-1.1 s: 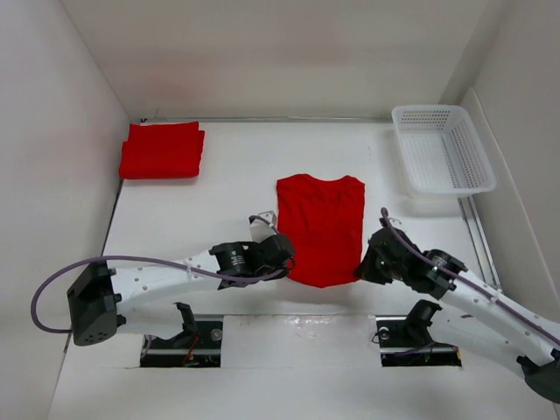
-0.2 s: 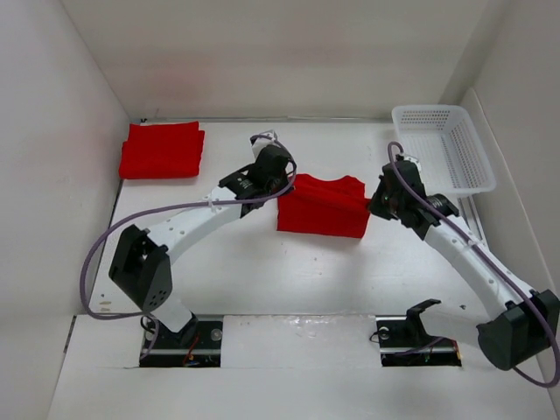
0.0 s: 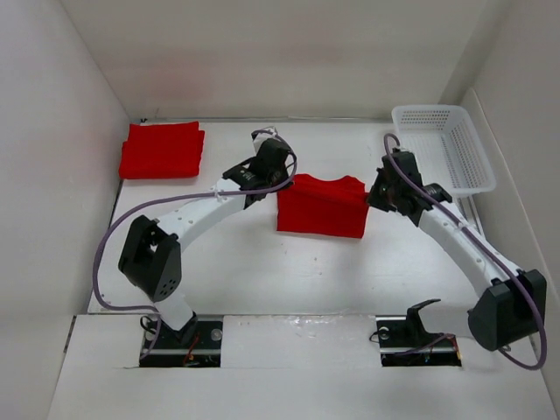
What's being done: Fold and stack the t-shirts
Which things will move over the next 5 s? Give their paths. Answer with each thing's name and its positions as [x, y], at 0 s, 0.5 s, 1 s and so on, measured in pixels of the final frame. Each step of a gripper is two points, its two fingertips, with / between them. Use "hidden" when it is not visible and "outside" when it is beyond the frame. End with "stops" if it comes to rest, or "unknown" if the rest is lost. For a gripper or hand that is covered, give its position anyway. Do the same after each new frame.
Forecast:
red t-shirt: [321, 206] [320, 204] [318, 202] [318, 199] [318, 199] [318, 199] [310, 196] [254, 159] [210, 141] [197, 139] [193, 136]
left gripper: [291, 185]/[288, 182] [291, 178]/[287, 176] [297, 171]/[286, 172] [285, 159]/[266, 163] [290, 184]/[286, 168] [292, 190]/[293, 176] [283, 182]/[285, 174] [242, 132]/[240, 129] [210, 107]/[206, 105] [197, 103]/[193, 101] [191, 98]/[187, 96]
right gripper: [367, 199]/[368, 203] [361, 190]/[364, 194] [354, 182]/[362, 187] [350, 173]/[365, 181] [357, 189]/[372, 196] [367, 193]/[383, 200] [381, 193]/[396, 200] [388, 194]/[403, 201] [389, 195]/[403, 202] [388, 198]/[402, 203] [387, 200]/[400, 205]

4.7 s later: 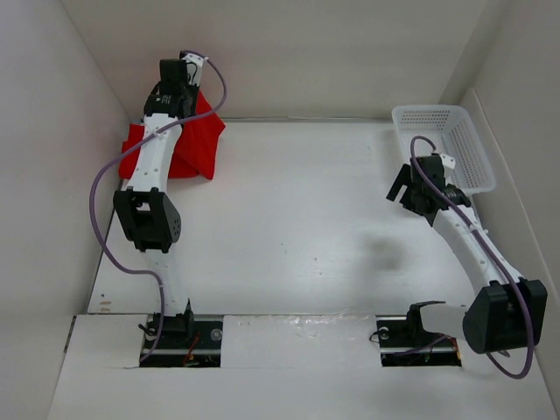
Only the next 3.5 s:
red t-shirt: [195, 138] [192, 134] [185, 132] [176, 136] [168, 145] [163, 150] [159, 149] [157, 149]
left gripper: [194, 102]/[191, 100] [189, 96]/[186, 95] [179, 92]/[175, 91] [167, 96]/[163, 94] [158, 103]/[152, 102] [153, 122]/[125, 123] [212, 139]/[188, 142] [249, 150]/[227, 155]
right gripper: [388, 199]/[402, 204] [387, 201]/[400, 206] [385, 203]/[398, 208] [380, 202]/[393, 206] [374, 199]/[387, 203] [370, 191]/[383, 195] [375, 201]/[390, 206] [379, 207]/[395, 213]

